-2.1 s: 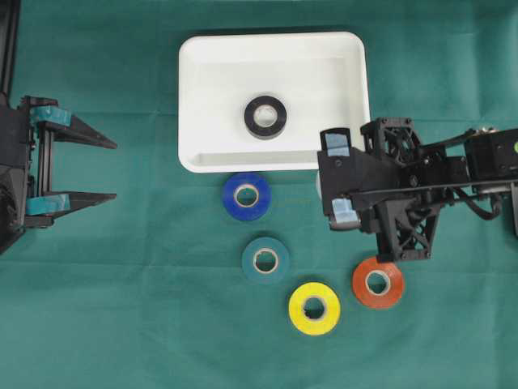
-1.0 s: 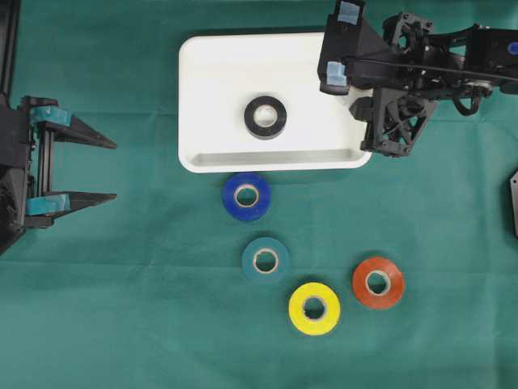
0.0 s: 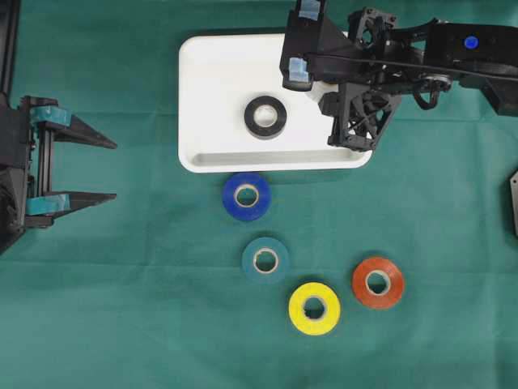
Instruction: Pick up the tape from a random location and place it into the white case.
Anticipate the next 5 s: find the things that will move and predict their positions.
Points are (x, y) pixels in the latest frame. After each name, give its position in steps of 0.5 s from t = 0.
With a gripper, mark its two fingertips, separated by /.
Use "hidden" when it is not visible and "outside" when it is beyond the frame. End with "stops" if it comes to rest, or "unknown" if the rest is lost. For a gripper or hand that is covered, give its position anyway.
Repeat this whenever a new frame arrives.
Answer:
white tape roll: (330, 82) (330, 82) (329, 86) (325, 99) (320, 112) stops
robot's right gripper: (317, 103)/(323, 81) (317, 103)/(323, 81) (317, 103)/(323, 81) (313, 122)/(318, 102) (311, 136)/(316, 119) (308, 137)/(313, 119) (303, 150)/(316, 105) (310, 131)/(325, 82) (316, 118)/(332, 66) (303, 184)/(310, 128) (322, 188)/(327, 130)

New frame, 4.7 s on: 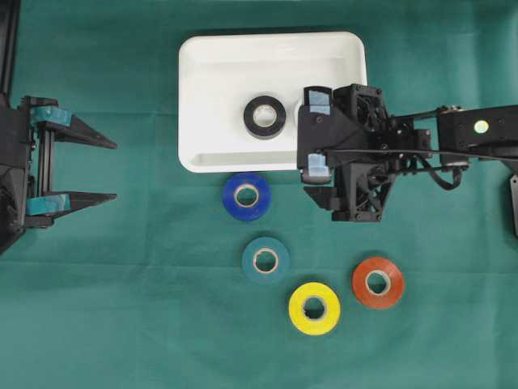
robot's left gripper: (115, 143)/(113, 202) (115, 143)/(113, 202) (115, 143)/(113, 202) (115, 143)/(113, 202) (115, 143)/(113, 203) (115, 182)/(102, 242) (123, 184)/(109, 246) (189, 198)/(176, 259) (267, 220)/(254, 284) (319, 243)/(305, 307) (334, 245)/(321, 311)
robot's right gripper: (301, 192)/(307, 136) (351, 185)/(355, 125) (409, 197)/(408, 137) (410, 205)/(408, 149) stops

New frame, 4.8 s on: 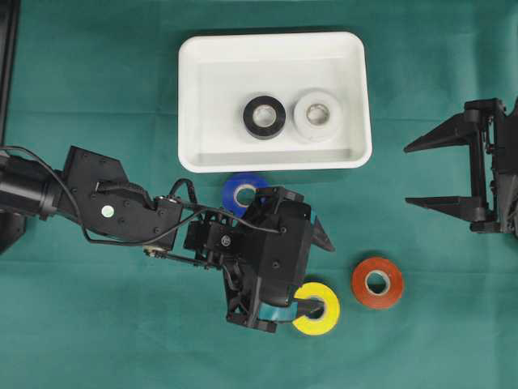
robot's left gripper: (332, 245)/(318, 310) (332, 248)/(321, 312) (334, 248)/(322, 312) (333, 248)/(322, 311) (329, 249)/(318, 311) (333, 249)/(322, 312) (332, 254)/(322, 313) (324, 264)/(315, 319) (321, 265)/(313, 318) (317, 284)/(314, 300) (314, 286)/(312, 298)

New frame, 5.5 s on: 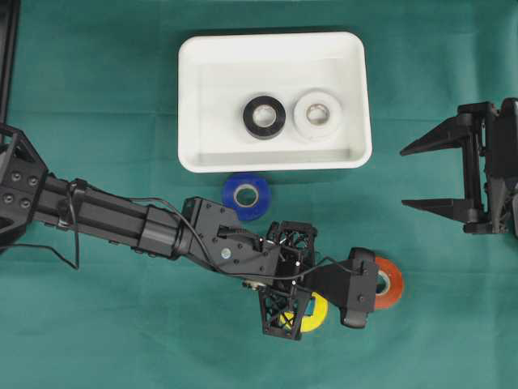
yellow tape roll: (303, 307) (304, 307) (306, 305) (306, 301) (304, 297) (301, 296) (274, 293) (211, 286) (172, 280) (174, 278) (200, 218)
robot's left gripper: (311, 284)/(309, 296) (316, 280)/(313, 294) (314, 271)/(311, 286) (314, 257)/(311, 274) (314, 256)/(311, 273) (314, 256)/(311, 273) (293, 253)/(290, 270) (220, 251)/(216, 267) (181, 245)/(177, 262) (183, 246)/(178, 262) (206, 188)/(205, 203)

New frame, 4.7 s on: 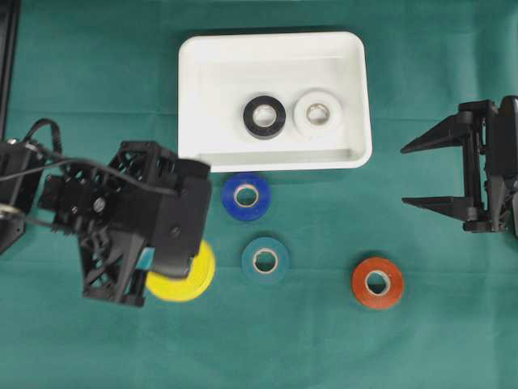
yellow tape roll: (180, 268) (206, 188) (209, 117) (210, 95) (210, 93) (209, 93) (207, 98) (210, 105) (215, 108) (214, 108) (218, 111)
robot's left gripper: (191, 235)/(187, 251) (209, 158)/(209, 173) (210, 89)/(214, 103) (207, 67)/(211, 80) (206, 66)/(211, 79) (206, 67)/(210, 80) (204, 71)/(209, 84) (204, 91)/(209, 101) (204, 88)/(209, 98) (207, 87)/(212, 97) (200, 70)/(219, 115)

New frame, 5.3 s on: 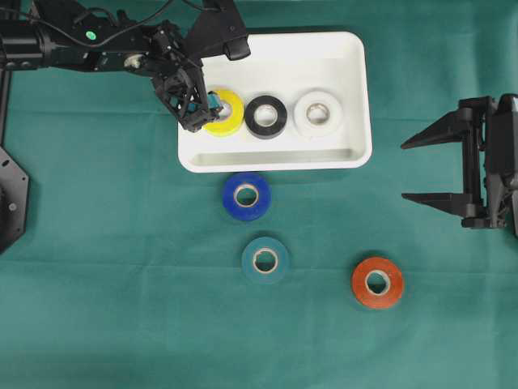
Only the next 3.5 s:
robot's left gripper: (200, 70)/(219, 115) (201, 53)/(221, 100) (204, 36)/(225, 86) (232, 112)/(237, 169) (227, 139)/(227, 198) (193, 125)/(192, 189) (137, 117)/(136, 184) (107, 128)/(106, 193)
robot's right gripper: (405, 200)/(405, 144) (405, 199)/(405, 144) (405, 199)/(406, 144) (404, 199)/(405, 143) (402, 197)/(403, 141) (405, 192)/(406, 134) (416, 187)/(417, 127) (417, 186)/(418, 126)

